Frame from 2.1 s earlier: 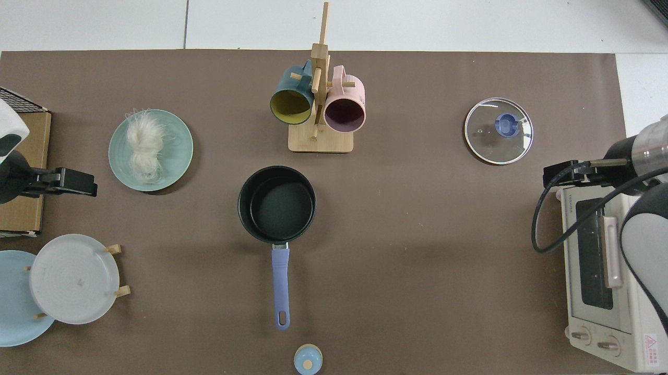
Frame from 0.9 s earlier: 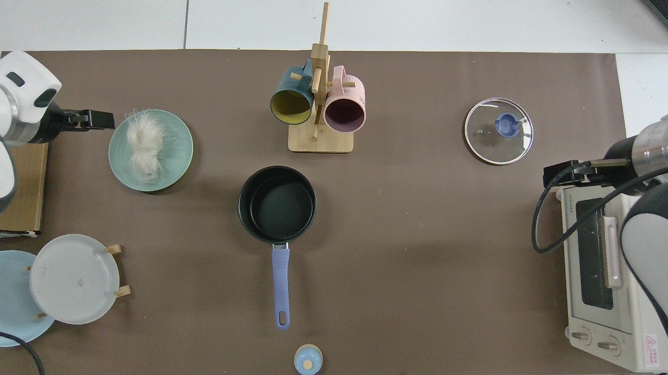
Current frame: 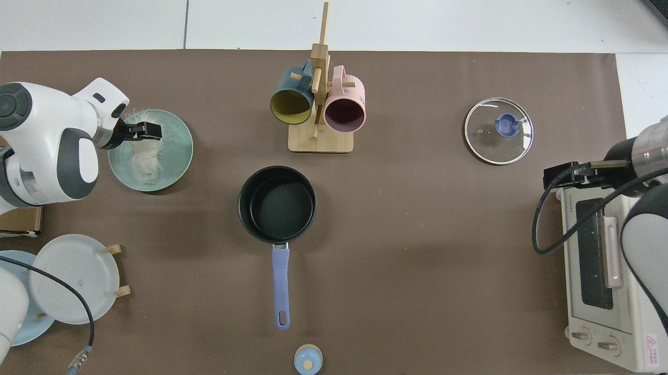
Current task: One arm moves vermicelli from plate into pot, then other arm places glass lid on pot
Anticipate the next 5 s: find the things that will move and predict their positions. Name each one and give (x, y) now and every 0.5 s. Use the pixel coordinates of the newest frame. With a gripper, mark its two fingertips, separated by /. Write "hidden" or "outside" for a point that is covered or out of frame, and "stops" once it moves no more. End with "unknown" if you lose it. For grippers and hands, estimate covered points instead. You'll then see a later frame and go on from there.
white vermicelli bundle: (146, 146) (146, 146) (135, 141) (154, 150) (222, 181) (263, 202) (276, 208) stops
glass lid with blue knob: (498, 131) (498, 131) (498, 131) (498, 131) (498, 131) (498, 131) (499, 132) (498, 131) (493, 130) (431, 166) (319, 221)
robot's left gripper: (157, 136)/(119, 140) (163, 141)/(129, 145) (150, 132)/(133, 134) (142, 141)/(121, 143) (240, 170)/(221, 172) (272, 198)/(254, 200) (290, 201)/(274, 204) (266, 176)/(227, 186) (166, 173)/(114, 184) (63, 188)/(13, 197) (62, 190)/(7, 192)
robot's right gripper: (606, 183)/(551, 183) (607, 159)/(553, 159) (546, 119)/(503, 119) (534, 119)/(496, 120) (529, 118)/(492, 120) (523, 122)/(490, 124) (524, 124)/(496, 126) (521, 124)/(498, 126) (520, 120)/(494, 122) (457, 158)/(427, 159) (346, 213)/(315, 211)

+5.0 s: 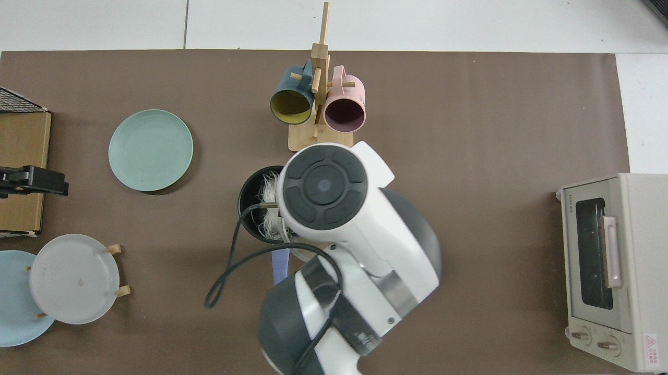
robot's left gripper: (62, 190)/(8, 193) (75, 179)/(21, 181) (72, 178)/(18, 180) (90, 178)/(35, 178) stops
robot's right gripper: (349, 212)/(318, 210) (295, 201)/(268, 198) stops

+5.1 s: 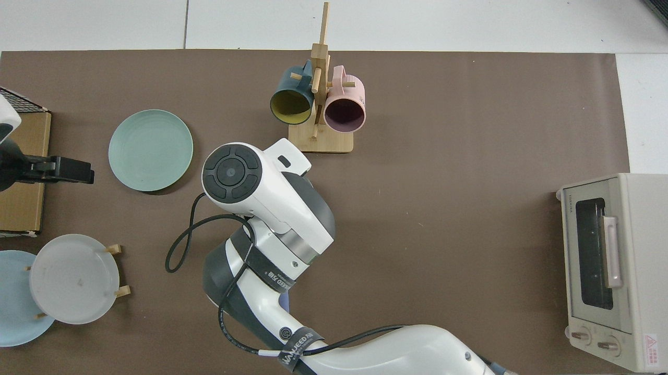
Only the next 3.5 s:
robot's right gripper: (292, 197)/(264, 197) (302, 189)/(259, 187) (401, 160)/(349, 156) (514, 191)/(460, 188) (578, 193)/(526, 187) (581, 186)/(530, 180) stops

